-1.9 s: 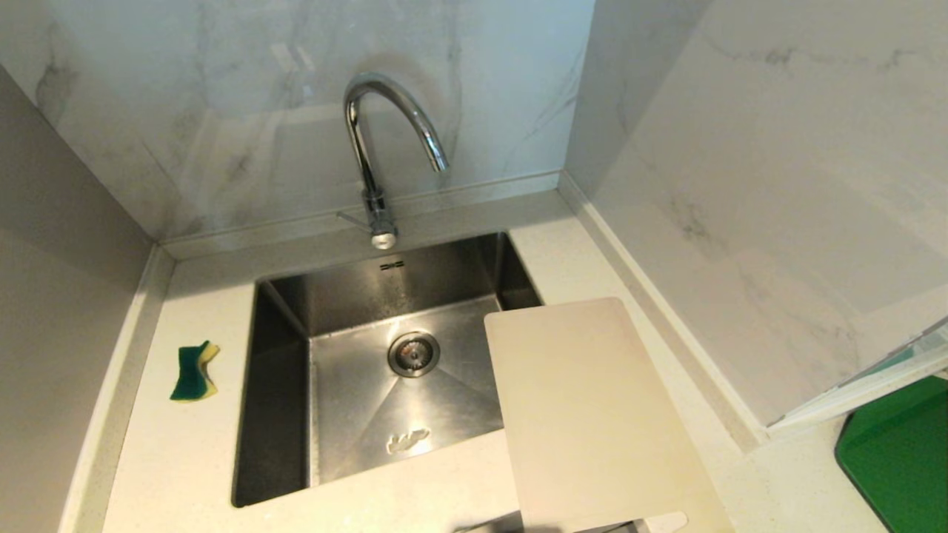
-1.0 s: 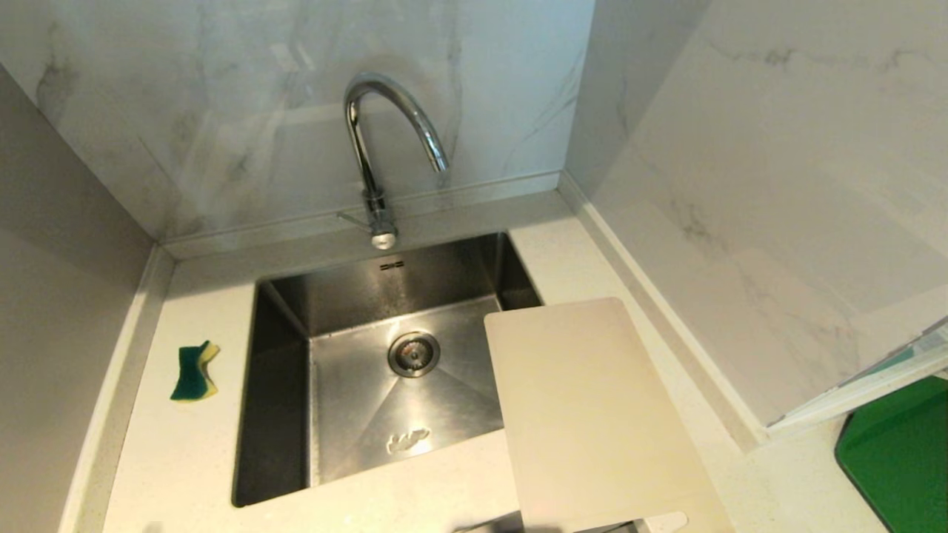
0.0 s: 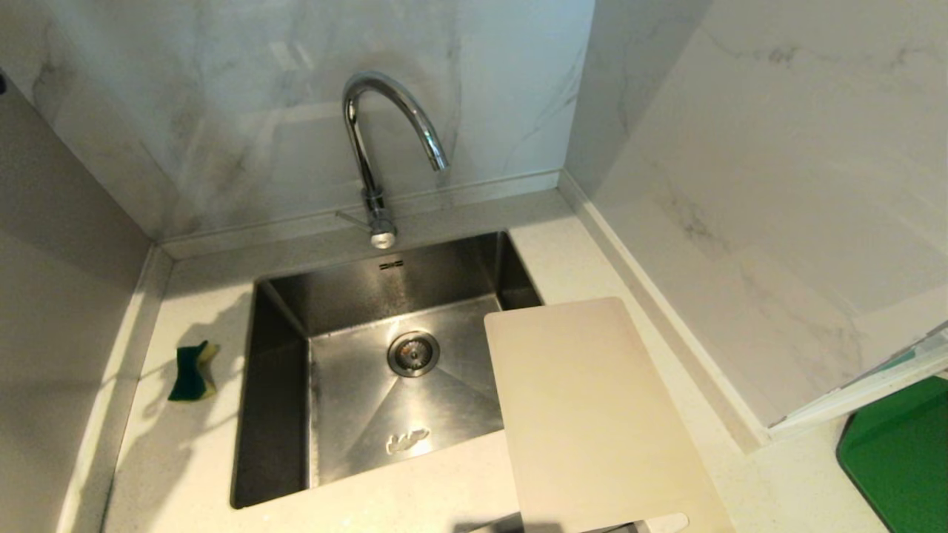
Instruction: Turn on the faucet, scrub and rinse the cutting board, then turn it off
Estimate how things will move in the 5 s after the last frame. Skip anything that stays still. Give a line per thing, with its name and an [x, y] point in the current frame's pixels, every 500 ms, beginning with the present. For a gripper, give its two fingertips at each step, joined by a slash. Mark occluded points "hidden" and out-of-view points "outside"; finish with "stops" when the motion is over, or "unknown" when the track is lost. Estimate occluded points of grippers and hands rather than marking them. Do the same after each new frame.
robot's left gripper: outside/[1, 94] [165, 113]/[166, 113] [256, 151]/[258, 151] [306, 195]/[307, 195] [318, 205]/[322, 204] [308, 209]/[344, 189] [308, 219]/[354, 186] [310, 240]/[357, 202] [316, 252]/[363, 213] [313, 261]/[358, 224] [312, 261]/[356, 224]

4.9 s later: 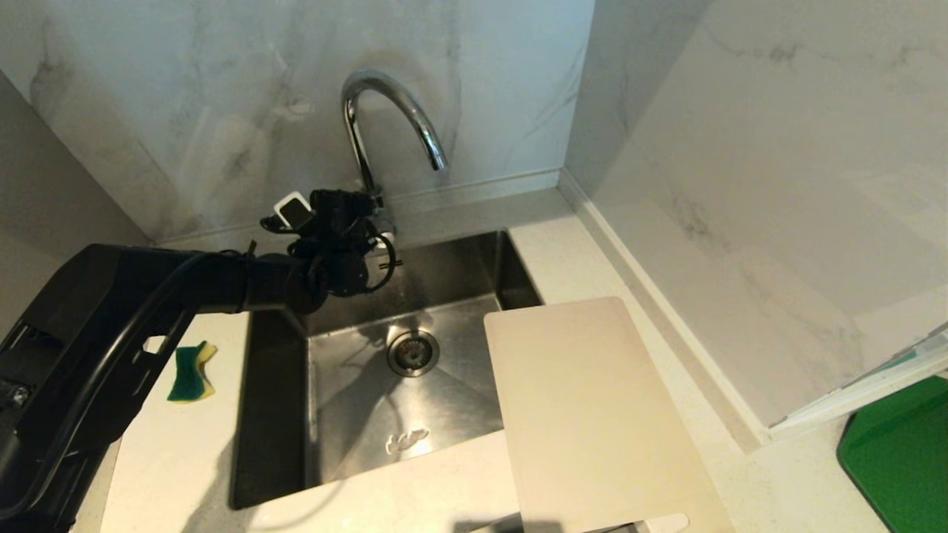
robot's left gripper: [312, 261]/[357, 224] [306, 265]/[351, 229] [311, 283]/[356, 246] [316, 277]/[362, 239] [331, 247]/[373, 203] [326, 233]/[368, 191] [329, 247]/[371, 207] [321, 257]/[362, 220] [319, 259]/[360, 222] [323, 274]/[361, 233] [324, 274]/[362, 232]

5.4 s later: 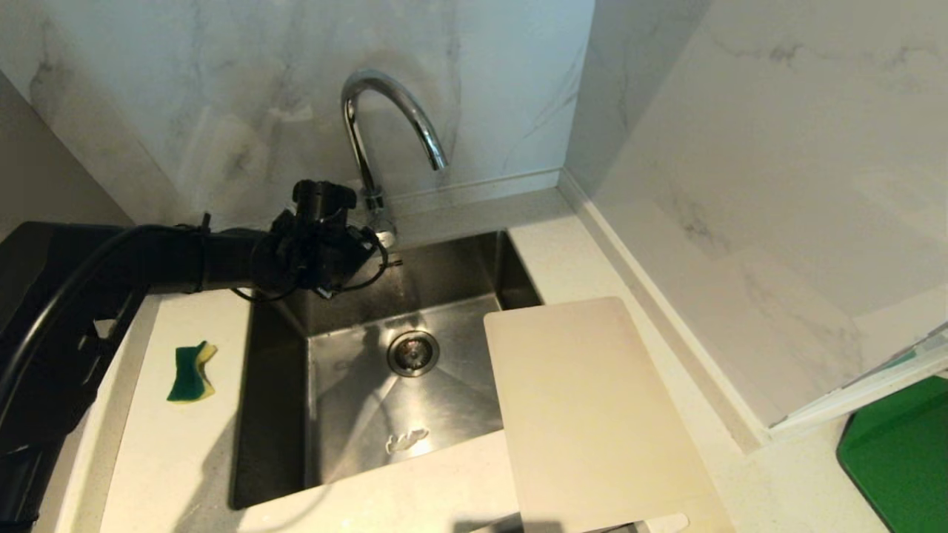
robot's left gripper: [332, 284]/[371, 241] [328, 283]/[368, 238] [303, 229]/[346, 182] [308, 218]/[349, 171] [311, 233]/[352, 189] [315, 251]/[355, 209] [322, 260]/[362, 222] [316, 263]/[357, 226] [322, 279]/[361, 239] [323, 280]/[361, 238] [321, 264]/[360, 223]

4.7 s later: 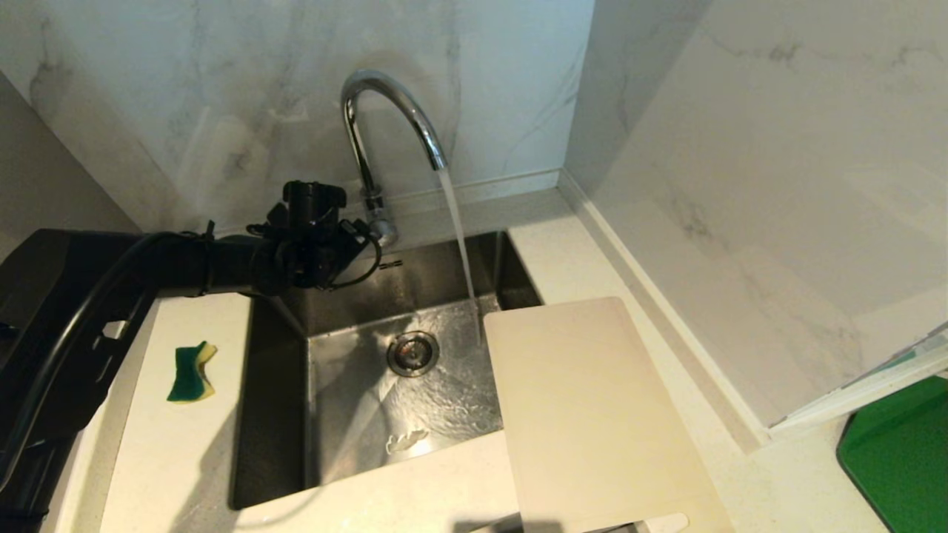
robot's left gripper: [323, 276]/[361, 235] [317, 242]/[361, 202] [289, 215]/[340, 174] [240, 213]/[307, 178] [218, 257]/[236, 248] [160, 338]/[162, 337] [174, 357]/[190, 352] [156, 363]/[208, 344] [151, 376]/[213, 351] [161, 377]/[212, 355] [183, 369]/[185, 368]

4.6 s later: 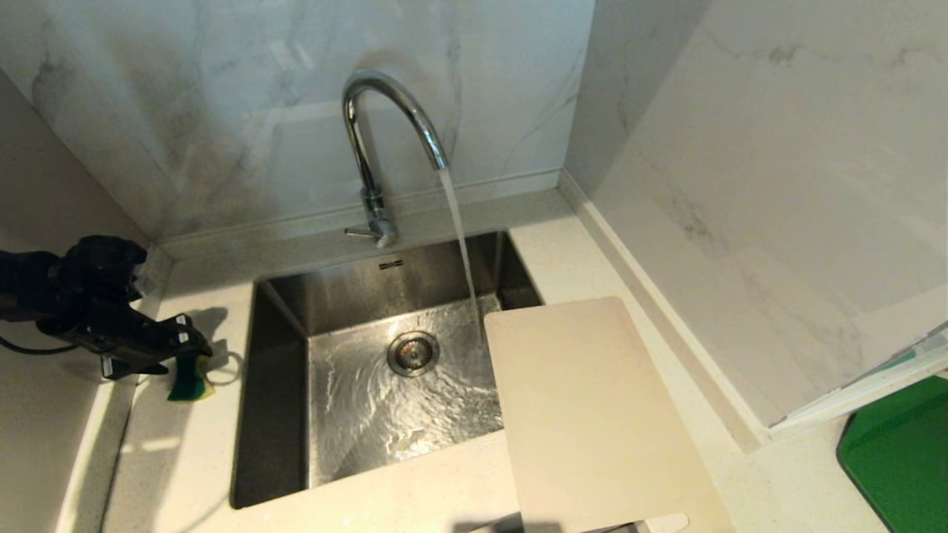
green and yellow sponge: [193, 372] [192, 371] [189, 364] [168, 315] [127, 269] [82, 264] [46, 304] [10, 344] [13, 459] [32, 522] [38, 532]
robot's left gripper: [165, 375]/[207, 357] [184, 369]/[185, 369] [186, 359]/[186, 358] [169, 306]/[170, 306] [130, 262]/[131, 261] [60, 219]/[61, 218] [2, 215]/[3, 214] outside [16, 442]/[17, 442] outside outside

